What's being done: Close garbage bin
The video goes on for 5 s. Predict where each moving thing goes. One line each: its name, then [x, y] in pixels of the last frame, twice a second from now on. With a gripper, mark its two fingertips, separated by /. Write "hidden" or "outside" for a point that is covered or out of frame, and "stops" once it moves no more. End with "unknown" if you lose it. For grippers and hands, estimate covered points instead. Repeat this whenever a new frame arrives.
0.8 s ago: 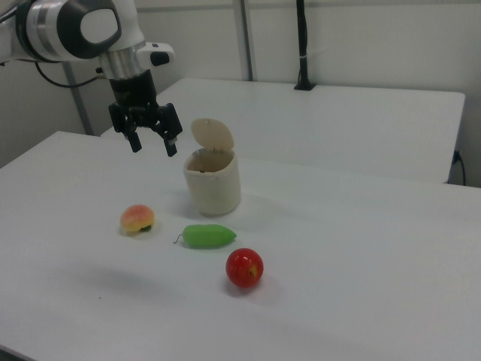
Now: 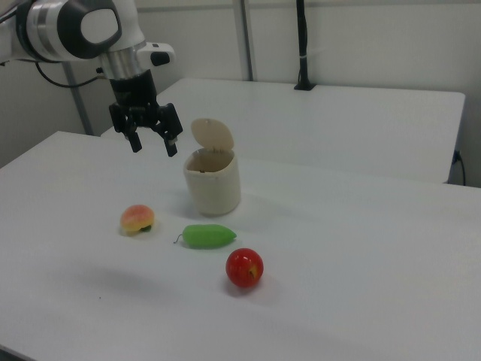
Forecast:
robot gripper: [138, 150]/[171, 155] [145, 155]/[166, 158] [151, 158]/[162, 160] [154, 160]/[160, 160] [161, 153]/[164, 152] [174, 132]/[178, 130] [183, 115]/[187, 114] [192, 98]/[195, 98] [199, 103]/[202, 102] [205, 113]/[209, 112] [212, 123]/[215, 123]

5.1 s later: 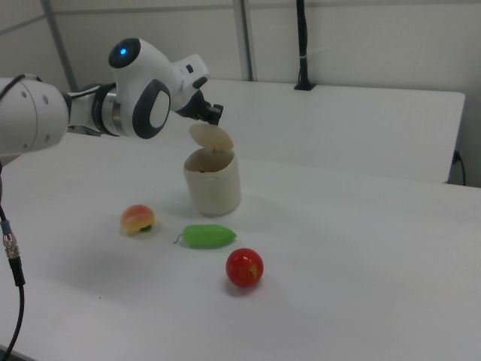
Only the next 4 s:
cream garbage bin lid: [211, 137] [211, 146] [210, 156] [210, 159] stops
robot gripper: [213, 125]/[216, 125] [208, 143]/[212, 142] [203, 161]/[207, 160] [199, 161]/[203, 160] [195, 158]/[199, 157] [186, 156]/[190, 155] [160, 159]/[164, 158] [152, 156]/[168, 157] [144, 152]/[171, 156]

